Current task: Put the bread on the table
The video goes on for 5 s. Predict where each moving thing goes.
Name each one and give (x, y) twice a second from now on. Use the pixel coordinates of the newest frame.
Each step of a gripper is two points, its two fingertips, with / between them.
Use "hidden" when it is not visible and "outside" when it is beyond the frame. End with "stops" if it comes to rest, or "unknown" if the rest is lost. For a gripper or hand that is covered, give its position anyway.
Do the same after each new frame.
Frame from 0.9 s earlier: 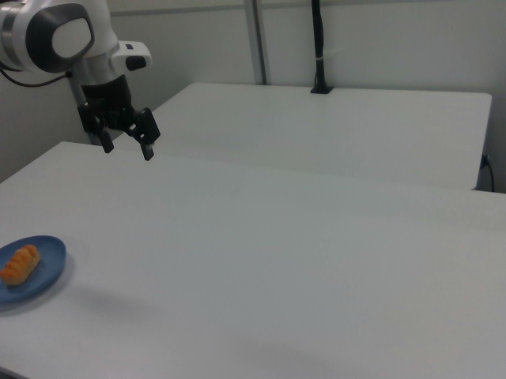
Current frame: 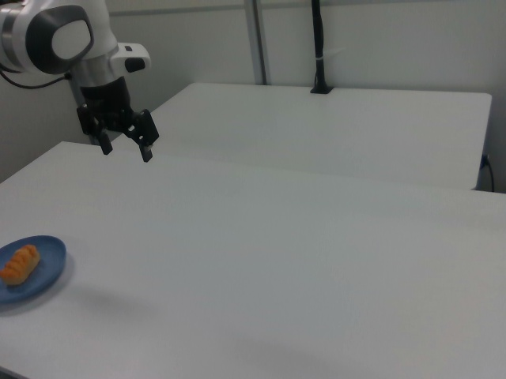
golden bread loaf: (20, 265) (20, 265) (20, 265) (20, 265) (20, 265) (27, 256) (36, 243) (61, 224) (144, 177) (235, 179) (303, 190)
gripper: (146, 159)/(110, 152) (118, 173)/(80, 168) (51, 185)/(12, 179) (11, 228)/outside (13, 260)/outside (25, 271)/outside (25, 267)/(13, 266) (60, 228)/(48, 226) (151, 181)/(137, 179) (250, 177)/(235, 175) (322, 208)/(306, 205)

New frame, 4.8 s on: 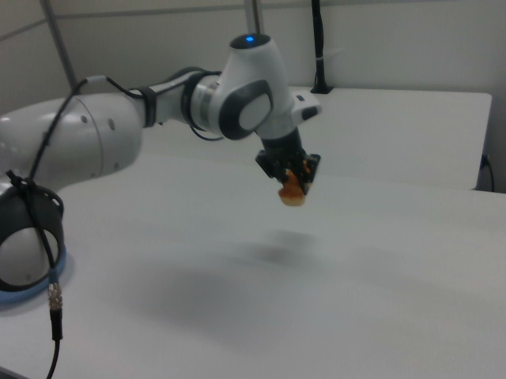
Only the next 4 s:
golden bread loaf: (296, 183) (318, 203) (340, 222) (358, 238) stops
gripper: (303, 191)/(287, 190) (345, 240)/(329, 238) (364, 246)/(346, 245) (372, 242)/(340, 241) (367, 199)/(329, 201) (295, 166)/(261, 160) (193, 147)/(163, 135) (122, 147)/(88, 137) (129, 150)/(93, 142)

